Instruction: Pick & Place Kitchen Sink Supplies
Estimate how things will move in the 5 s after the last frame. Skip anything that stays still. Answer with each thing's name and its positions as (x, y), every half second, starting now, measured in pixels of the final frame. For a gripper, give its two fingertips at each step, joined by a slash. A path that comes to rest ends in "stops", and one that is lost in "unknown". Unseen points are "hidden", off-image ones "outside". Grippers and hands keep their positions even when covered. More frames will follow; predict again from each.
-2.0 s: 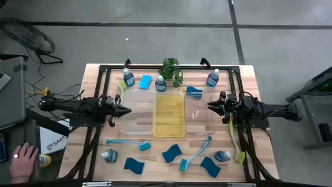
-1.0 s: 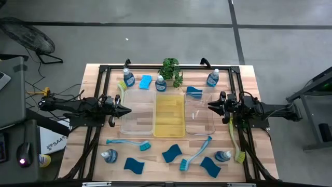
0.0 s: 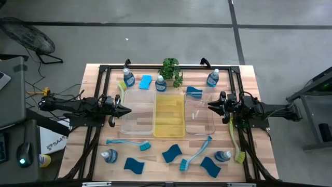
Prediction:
robot's right gripper: (208, 107)/(208, 104) (208, 107)/(208, 104) (208, 107)/(208, 104) (208, 106)/(208, 103) (214, 95)/(215, 92) (219, 82)/(221, 80) (217, 78)/(221, 76) (214, 77)/(222, 74) (214, 75)/(221, 69) (212, 78)/(219, 73) (213, 79)/(218, 74)

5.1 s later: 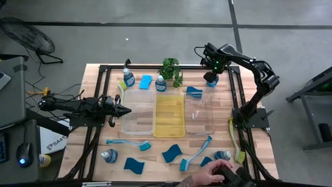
blue dish soap bottle: (213, 78) (213, 78) (211, 72) (203, 74) (189, 85) (176, 94) (176, 97) stops
robot's right gripper: (213, 78)/(218, 74) (214, 77)/(217, 74) (213, 72)/(217, 68) (205, 73)/(207, 68) (194, 88)/(194, 82) (179, 94)/(179, 88) (179, 97)/(180, 92) (179, 98)/(179, 93) (179, 98)/(179, 93) (180, 99)/(180, 91) (182, 99)/(182, 90)

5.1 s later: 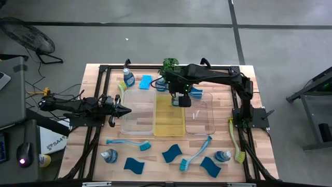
robot's right gripper: (182, 99)/(182, 91) (189, 102)/(190, 93) (191, 111)/(194, 102) (203, 125)/(208, 116) (221, 140)/(225, 131) (230, 152)/(233, 143) (228, 158)/(232, 149) (224, 158)/(229, 149) (224, 159)/(228, 150) stops

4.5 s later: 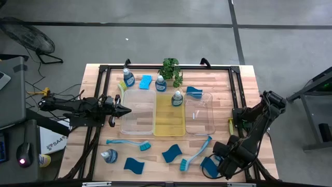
blue dish soap bottle: (223, 156) (223, 156) (223, 156) (223, 156) (224, 156) (217, 159) (208, 152) (198, 132) (188, 116) (180, 109) (174, 108)
robot's right gripper: (224, 161)/(228, 152) (224, 161)/(227, 152) (225, 159)/(227, 153) (227, 159)/(228, 153) (227, 158)/(229, 152) (222, 161)/(223, 154) (215, 150)/(215, 144) (204, 132)/(204, 125) (195, 113)/(196, 108) (184, 107)/(185, 102) (177, 108)/(177, 102)

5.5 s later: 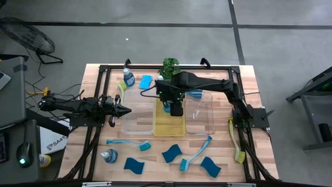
robot's right gripper: (174, 106)/(174, 101) (178, 106)/(178, 101) (180, 105)/(179, 100) (180, 103)/(180, 98) (180, 103)/(180, 97) (180, 104)/(179, 97) (183, 102)/(183, 95) (177, 98)/(178, 90) (168, 88)/(169, 80) (164, 83)/(165, 76) (164, 84)/(166, 76)

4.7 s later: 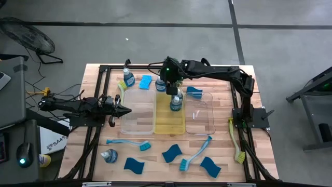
blue dish soap bottle: (161, 84) (161, 84) (161, 84) (161, 84) (161, 84) (161, 84) (161, 84) (160, 82) (160, 80) (161, 77) (164, 82)
robot's right gripper: (165, 84)/(165, 77) (163, 86)/(165, 77) (160, 85)/(163, 74) (158, 84)/(161, 74) (158, 85)/(161, 76) (158, 83)/(159, 77) (158, 82)/(159, 78) (157, 80)/(159, 76) (156, 75)/(157, 70) (158, 70)/(159, 65) (163, 81)/(163, 75)

